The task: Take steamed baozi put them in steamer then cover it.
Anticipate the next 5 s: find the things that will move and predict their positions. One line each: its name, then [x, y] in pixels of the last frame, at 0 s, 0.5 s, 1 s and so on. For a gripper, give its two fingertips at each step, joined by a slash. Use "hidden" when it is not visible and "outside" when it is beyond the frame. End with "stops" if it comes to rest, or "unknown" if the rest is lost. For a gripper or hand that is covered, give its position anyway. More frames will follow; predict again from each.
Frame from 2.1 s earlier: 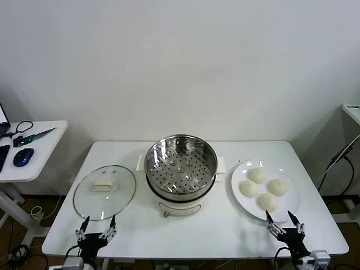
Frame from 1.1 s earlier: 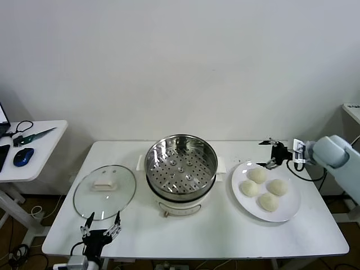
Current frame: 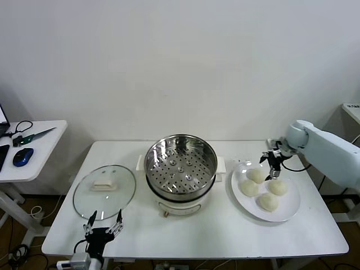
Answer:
white steamed baozi: [257, 175] [257, 175] [255, 171] [242, 150] [202, 132] [181, 148] [180, 152] stops
white steamed baozi: [249, 188] [249, 188] [249, 188] [249, 188] [249, 188] [249, 188] [249, 188] [249, 188] [249, 188] [249, 188] [248, 181]
robot's right gripper: [261, 166]/[265, 184] [260, 167]/[264, 185] [258, 168]/[261, 180] [235, 128]/[242, 140] [187, 134]/[202, 140] [175, 148]/[189, 151] [173, 151]/[189, 154] [189, 134]/[209, 143] [247, 147]/[259, 166] [253, 173]/[259, 192] [251, 179]/[254, 198]

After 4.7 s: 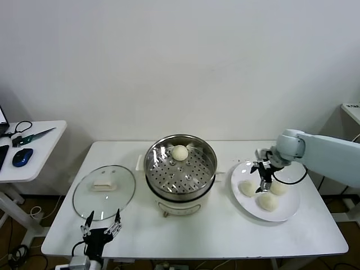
white steamed baozi: [249, 188] [247, 176] [245, 164] [232, 152] [179, 144] [173, 153] [167, 161] [164, 167] stops
robot's right gripper: [253, 177]/[257, 196] [250, 180]/[253, 198] [249, 176]/[252, 191] [226, 132]/[229, 148] [174, 144]/[177, 161] [164, 159]/[167, 175] [163, 155]/[167, 175] [217, 141]/[223, 161] [264, 169]/[271, 189] [272, 190]/[279, 210] [268, 194]/[273, 211]

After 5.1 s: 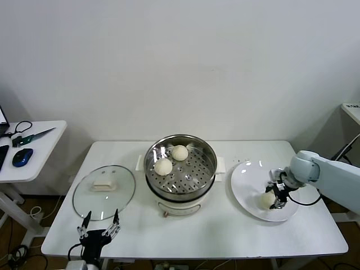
white steamed baozi: [268, 201] [259, 183] [211, 135] [197, 159] [182, 182] [181, 184] stops
white steamed baozi: [277, 187] [277, 187] [277, 187] [277, 187] [277, 187] [277, 187] [277, 187] [277, 187] [277, 187] [267, 172] [257, 157]
robot's right gripper: [268, 195]/[272, 211] [256, 174]/[262, 189] [202, 132]/[218, 143] [176, 165]/[194, 168] [174, 182]/[192, 184] [172, 182]/[195, 186] [216, 146]/[235, 160] [272, 160]/[283, 180] [283, 174]/[290, 193] [277, 179]/[283, 197] [276, 177]/[281, 192]

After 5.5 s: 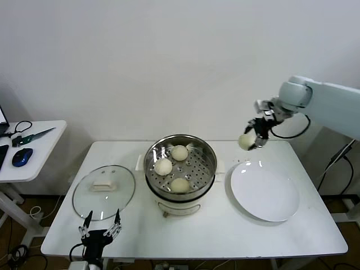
white steamed baozi: [246, 142] [205, 148] [197, 156] [197, 164] [197, 169] stops
robot's left gripper: [92, 212]/[118, 209] [90, 210]/[117, 207] [90, 210]/[116, 207] [89, 210]/[115, 207] [88, 209]/[114, 206] [85, 201]/[113, 199] [87, 195]/[114, 195] [81, 191]/[108, 193] [85, 183]/[102, 193] [93, 182]/[99, 193] [95, 174]/[98, 185]
robot's right gripper: [244, 136]/[248, 152] [201, 140]/[205, 157] [198, 158]/[202, 175] [197, 161]/[202, 178] [197, 142]/[200, 162] [211, 100]/[201, 118] [259, 110]/[240, 121] [278, 173]/[257, 178] [279, 204]/[257, 206] [277, 212]/[254, 212] [281, 215]/[257, 215]

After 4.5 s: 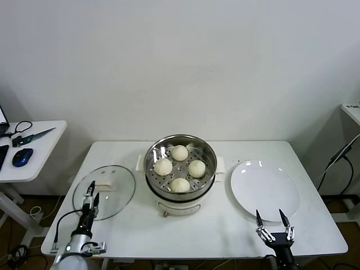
glass lid with white handle: [105, 192] [105, 192] [105, 192] [103, 192] [97, 176] [103, 161] [135, 154] [166, 156] [172, 159] [179, 163] [180, 164]
robot's left gripper: [93, 182]/[99, 193] [95, 174]/[98, 185] [97, 174]/[99, 183] [97, 178]/[98, 180] [91, 168]/[91, 169] [82, 139]/[84, 140] [121, 134]/[122, 135] [165, 137]/[165, 138] [175, 142]/[175, 143] [175, 144]/[175, 145] [175, 146]/[176, 147]
robot's right gripper: [277, 212]/[254, 212] [281, 215]/[257, 215] [281, 217]/[257, 216] [281, 217]/[257, 216] [282, 215]/[258, 214] [283, 215]/[258, 213] [283, 214]/[258, 214] [286, 216]/[262, 215] [290, 217]/[265, 215] stops

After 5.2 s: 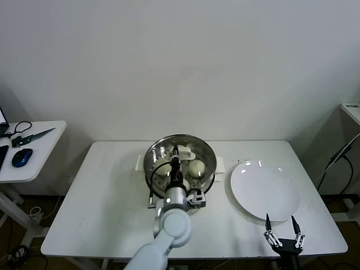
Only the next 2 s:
robot's left gripper: [175, 146]/[176, 147] [174, 144]/[175, 149] [173, 143]/[179, 158] [128, 144]/[150, 157] [95, 174]/[121, 177]
robot's right gripper: [290, 218]/[265, 216] [288, 217]/[263, 215] [284, 215]/[260, 214] [281, 209]/[257, 209] [275, 208]/[252, 208]

